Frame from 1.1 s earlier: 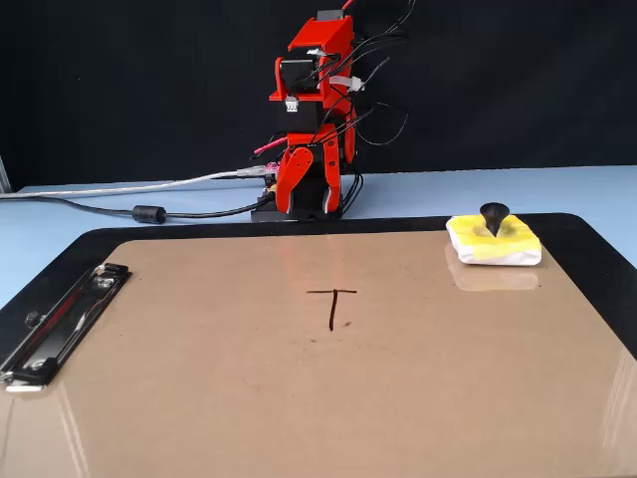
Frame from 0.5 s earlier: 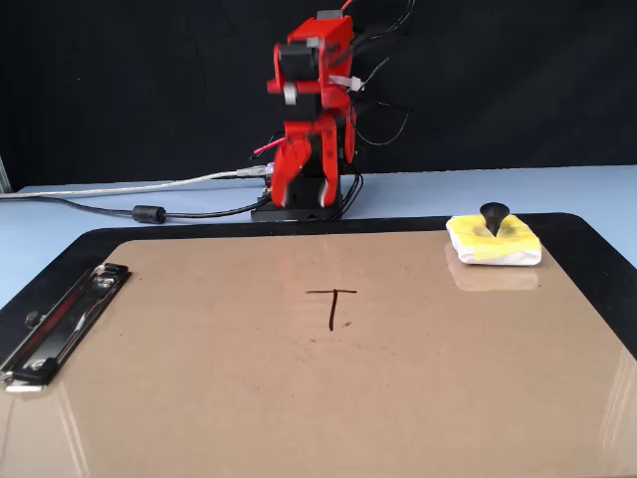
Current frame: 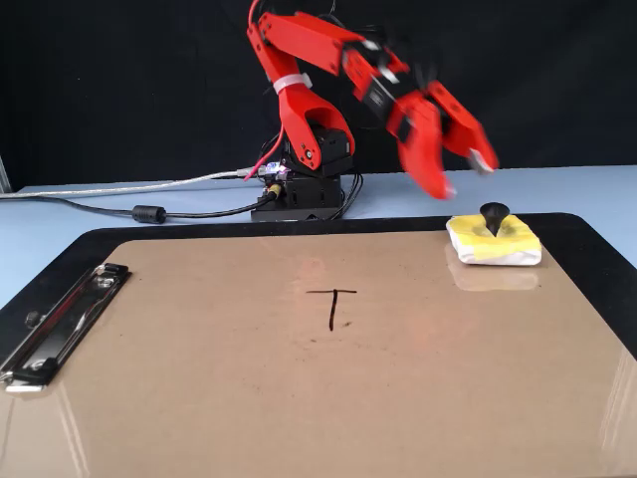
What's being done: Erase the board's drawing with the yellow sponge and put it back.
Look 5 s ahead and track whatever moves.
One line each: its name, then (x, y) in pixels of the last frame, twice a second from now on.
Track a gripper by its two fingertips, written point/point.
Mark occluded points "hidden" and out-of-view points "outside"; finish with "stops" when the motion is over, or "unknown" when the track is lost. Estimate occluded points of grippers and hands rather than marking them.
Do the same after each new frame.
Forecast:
yellow sponge with black knob: (495, 239) (495, 239) (496, 240) (438, 229) (304, 249) (312, 280) (316, 280) (331, 314) (347, 298) (327, 248) (313, 264)
red robot gripper: (447, 197)/(490, 172) (486, 239)/(520, 214) (495, 242)/(515, 225) (430, 232)/(456, 220) (284, 249)/(317, 250) (292, 277)/(327, 278) (296, 276)/(329, 277) (312, 315)/(345, 315) (331, 301)/(363, 299) (312, 249)/(335, 248) (298, 266)/(320, 266)

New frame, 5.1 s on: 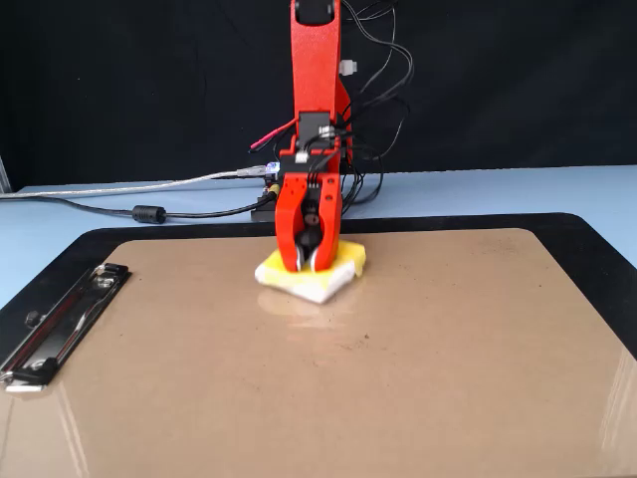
yellow sponge with black knob: (311, 267) (323, 280) (336, 293) (348, 307) (388, 259) (438, 220) (511, 223) (508, 241) stops
red robot gripper: (296, 270)/(317, 270) (311, 282)/(333, 282) (326, 294)/(349, 294) (341, 307)/(365, 306) (385, 265)/(408, 260) (441, 231)/(463, 223) (525, 236)/(545, 223) (505, 245)/(530, 231) (429, 232)/(460, 223) (353, 218)/(390, 214) (292, 207)/(334, 207)

